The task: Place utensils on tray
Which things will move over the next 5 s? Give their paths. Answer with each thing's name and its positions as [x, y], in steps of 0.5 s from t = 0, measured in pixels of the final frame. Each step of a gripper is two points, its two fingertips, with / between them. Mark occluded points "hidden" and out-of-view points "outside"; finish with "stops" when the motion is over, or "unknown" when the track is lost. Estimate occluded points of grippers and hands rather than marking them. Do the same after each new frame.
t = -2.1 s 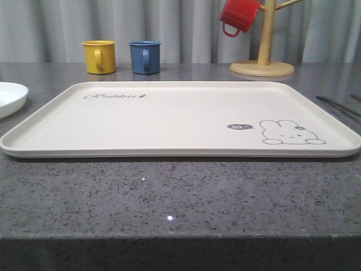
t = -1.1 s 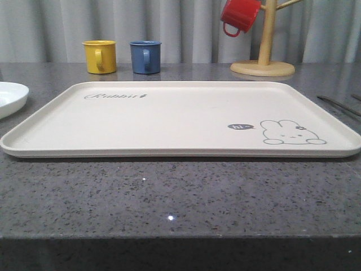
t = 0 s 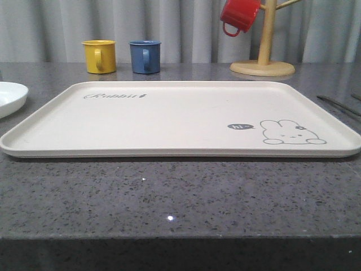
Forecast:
white plate: [10, 99] [10, 99] [10, 99] [30, 74] [51, 47] [101, 57] [116, 88] [125, 111] stops
robot's left gripper: outside outside outside outside outside [45, 43]/[45, 42] [77, 98]/[78, 97] [59, 60]/[76, 55] outside outside outside

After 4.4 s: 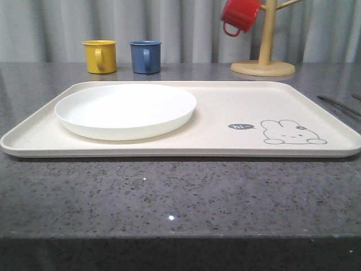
metal fork: [343, 107] [343, 107] [343, 107] [343, 107] [343, 107] [341, 107] [317, 88] [266, 85] [235, 114] [235, 116] [234, 119]
robot's right gripper: outside outside outside outside [333, 115]/[356, 115] [342, 119]/[347, 119] [335, 95]/[341, 95] [222, 79]/[227, 80] [217, 121]/[223, 122] [217, 85]/[238, 87] [336, 72]/[359, 71]

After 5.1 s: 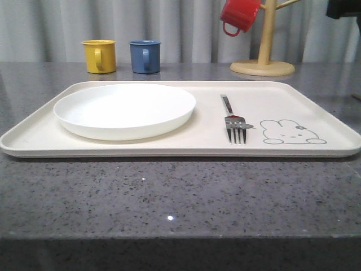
metal chopsticks: [356, 97] [356, 97] [356, 97] [358, 96] [323, 96] [284, 100] [275, 115] [271, 121] stops
robot's right gripper: [357, 79]/outside outside outside outside [360, 120]/outside [272, 106]/[282, 108] [258, 125]/[272, 128] [266, 87]/[287, 92] outside outside outside

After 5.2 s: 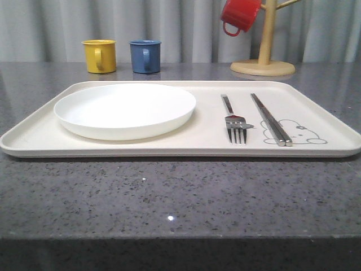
metal spoon: hidden hidden [303, 84] [306, 97] [308, 121] stops
robot's right gripper: outside outside [308, 84]/[312, 86] [296, 86]/[301, 87] [290, 120]/[294, 121] [286, 89]/[306, 91] outside outside outside stops

